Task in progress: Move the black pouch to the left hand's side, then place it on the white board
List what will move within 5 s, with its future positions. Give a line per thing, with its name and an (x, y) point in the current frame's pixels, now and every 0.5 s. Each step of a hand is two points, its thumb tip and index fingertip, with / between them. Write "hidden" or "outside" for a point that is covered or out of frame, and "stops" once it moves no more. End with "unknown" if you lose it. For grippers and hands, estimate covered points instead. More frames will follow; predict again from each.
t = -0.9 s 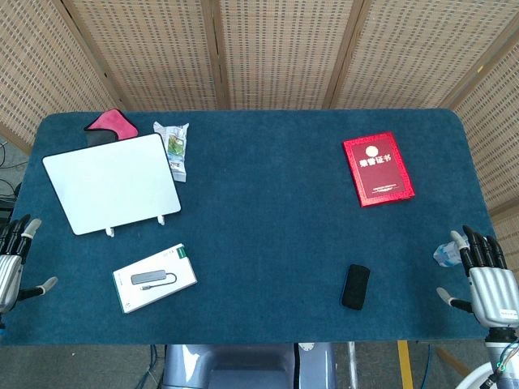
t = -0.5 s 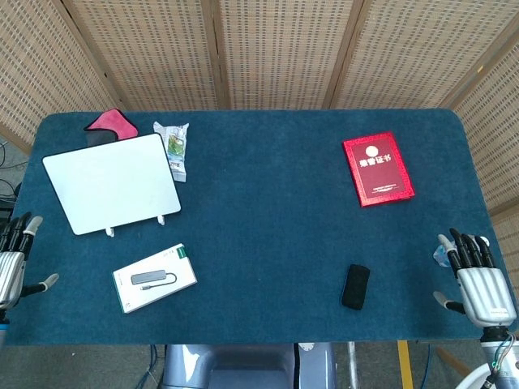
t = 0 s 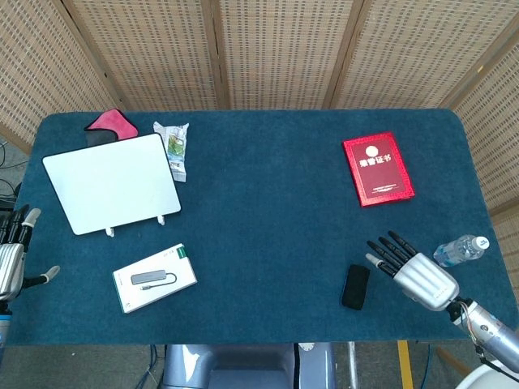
black pouch: (355, 287) (355, 287) (354, 287) (332, 280) (278, 269) (239, 269) stops
left robot hand: (58, 268)/(38, 211) (50, 270)/(28, 212) (48, 270)/(25, 212) (49, 269)/(25, 211) (46, 269)/(21, 211) (41, 269)/(15, 211) (41, 270)/(14, 212) (41, 267)/(17, 209) (53, 261)/(46, 202) (146, 257)/(172, 239) (204, 267)/(232, 269)
right robot hand: (389, 280)/(367, 255) (362, 292)/(345, 284) (359, 291)/(339, 283) (336, 284)/(315, 276) (281, 274)/(263, 264) (240, 275)/(222, 264) (226, 272)/(204, 254) (267, 248)/(245, 216) (374, 240)/(374, 187) (424, 256)/(446, 201) (444, 258)/(470, 202)

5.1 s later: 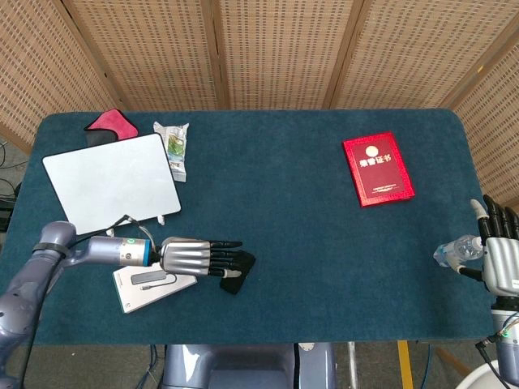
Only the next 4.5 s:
black pouch: (238, 271) (238, 271) (238, 271) (234, 271) (218, 230) (149, 199) (113, 191) (117, 186) (123, 183) (125, 182)
left robot hand: (212, 270)/(239, 274) (230, 276)/(260, 281) (235, 278)/(268, 284) (231, 279)/(255, 282) (215, 241)/(236, 241) (148, 212)/(170, 206) (116, 204)/(136, 195) (120, 200)/(142, 188) (125, 198)/(153, 182) (103, 206)/(112, 166)
right robot hand: (448, 257)/(473, 201) (454, 254)/(480, 199) (458, 253)/(485, 197) (460, 254)/(487, 196) (455, 255)/(480, 199) (446, 259)/(469, 202) (440, 261)/(462, 204) (440, 261)/(461, 205) (440, 263)/(461, 206) (438, 267)/(458, 209)

